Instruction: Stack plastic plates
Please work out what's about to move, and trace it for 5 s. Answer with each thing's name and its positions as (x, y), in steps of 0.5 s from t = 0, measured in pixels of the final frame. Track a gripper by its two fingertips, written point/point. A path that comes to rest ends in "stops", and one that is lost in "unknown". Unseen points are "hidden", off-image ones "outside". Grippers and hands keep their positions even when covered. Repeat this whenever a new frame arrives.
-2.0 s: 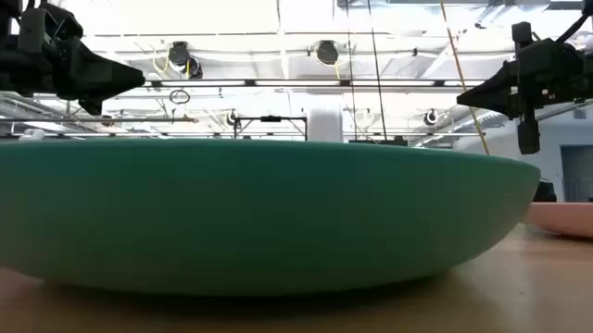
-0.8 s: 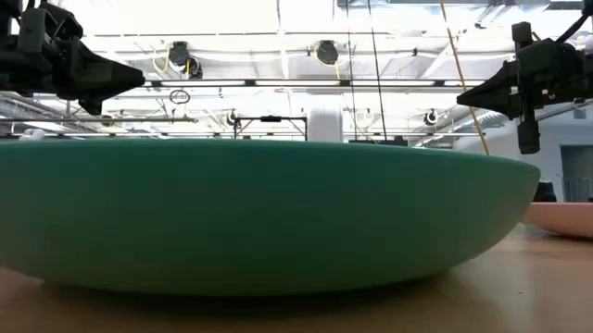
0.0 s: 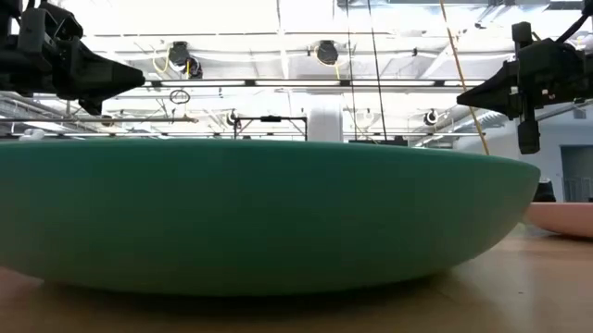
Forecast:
robot's left gripper: (145, 81)/(143, 76) (145, 81)/(143, 76) (145, 81)/(143, 76) (145, 81)/(143, 76) (145, 80)/(143, 75) (143, 48)/(140, 42) (138, 25)/(136, 21) (136, 20)/(135, 17) stops
robot's right gripper: (456, 102)/(456, 101) (456, 102)/(456, 101) (456, 102)/(456, 101) (456, 102)/(456, 101) (456, 102)/(456, 101) (458, 102)/(458, 101) (458, 102)/(458, 101) (458, 101)/(458, 100) (458, 42)/(458, 41) (475, 4)/(475, 3) (454, 21)/(454, 23)

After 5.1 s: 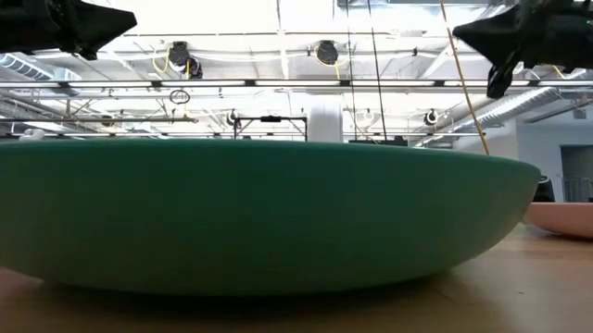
robot's left gripper: (137, 20)/(135, 17) (137, 20)/(135, 17) (138, 25)/(136, 22) (137, 22)/(136, 20) (136, 18)/(135, 18) (133, 8)/(132, 8) (133, 8)/(132, 8) (131, 5)/(131, 3) stops
robot's right gripper: (446, 30)/(446, 31) (401, 20)/(401, 21) outside (358, 31)/(359, 32) (347, 30)/(348, 31) (326, 49)/(326, 50) (405, 95)/(405, 95) (372, 32)/(372, 32) outside (383, 45)/(383, 45) (420, 81)/(436, 85)

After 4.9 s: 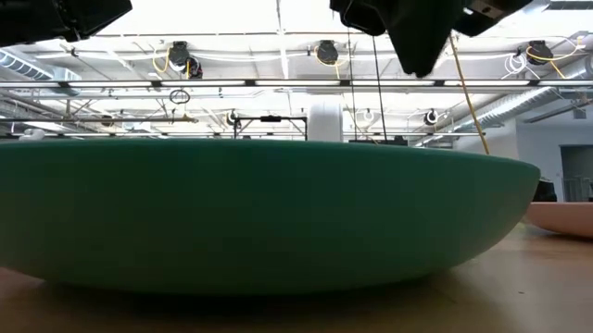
large teal-green plate: (248, 216) (248, 216) (248, 216) (248, 216) (241, 216) (226, 212) (220, 172) (228, 44) (245, 35) (313, 66) (341, 116)
robot's right gripper: (412, 76)/(421, 79) (398, 87)/(438, 97) (413, 150)/(451, 155) (393, 198)/(434, 206) (401, 200)/(421, 204) (403, 199)/(405, 200) (398, 156)/(399, 156) (371, 90)/(372, 91) (367, 96)/(367, 96) (380, 90)/(380, 90) (384, 107)/(384, 107)

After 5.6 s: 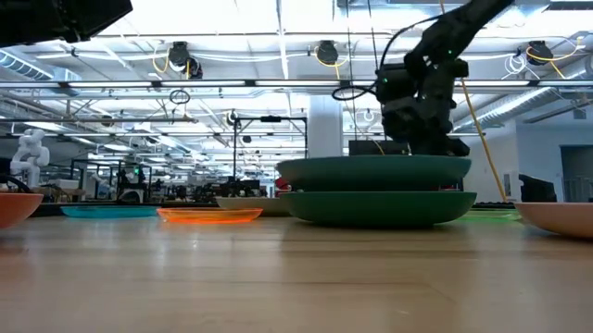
large teal-green plate: (373, 175) (374, 189) (375, 200) stops
robot's left gripper: (131, 5)/(131, 4) (131, 5)/(131, 4) (131, 5)/(131, 4) (132, 6)/(131, 4) (132, 7)/(132, 6) (132, 6)/(131, 5) (132, 6)/(131, 5) (129, 0)/outside outside outside outside
robot's right gripper: (413, 175)/(414, 175) (409, 175)/(410, 176) (406, 174)/(414, 178) (386, 137)/(395, 143) (360, 80)/(370, 94) (331, 23)/(338, 41) outside/(295, 14) (219, 1)/(228, 20) (138, 25)/(151, 41) (97, 103)/(114, 112) (63, 119)/(91, 129)

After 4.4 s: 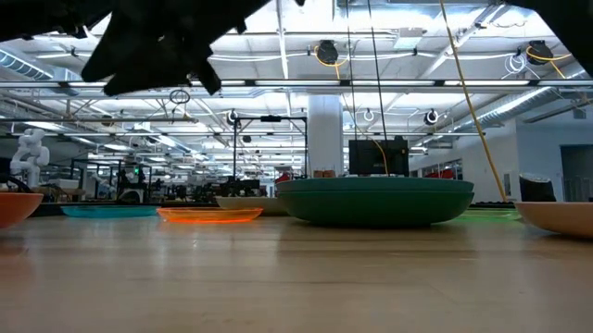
coral-red plate: (2, 210) (2, 210) (2, 210) (2, 210) (2, 210) (4, 212) (9, 207) (14, 196) (24, 167) (104, 54) (258, 82)
robot's right gripper: (100, 80)/(117, 91) (53, 113)/(80, 124) (74, 139)/(104, 147) (61, 143)/(94, 152) (50, 167)/(87, 177) (49, 201)/(87, 208) (60, 203)/(82, 208) (71, 193)/(72, 194) (74, 142)/(74, 142) (183, 86)/(183, 86) (277, 78)/(277, 78)

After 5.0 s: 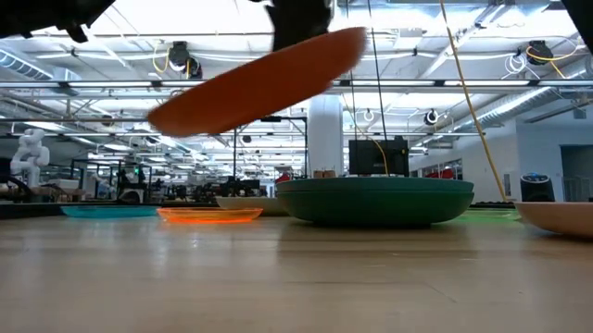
coral-red plate: (258, 82) (304, 64) (345, 107) (371, 166) (375, 182) (374, 193) hidden hidden hidden hidden hidden
robot's right gripper: (277, 78)/(277, 78) (317, 40)/(317, 40) (366, 102)/(366, 102) (397, 155)/(397, 155) (397, 164)/(397, 164) (401, 182)/(403, 183) (393, 166)/(402, 169) (360, 102)/(367, 110) (388, 85)/(398, 97) (532, 147)/(547, 149) (584, 194)/outside

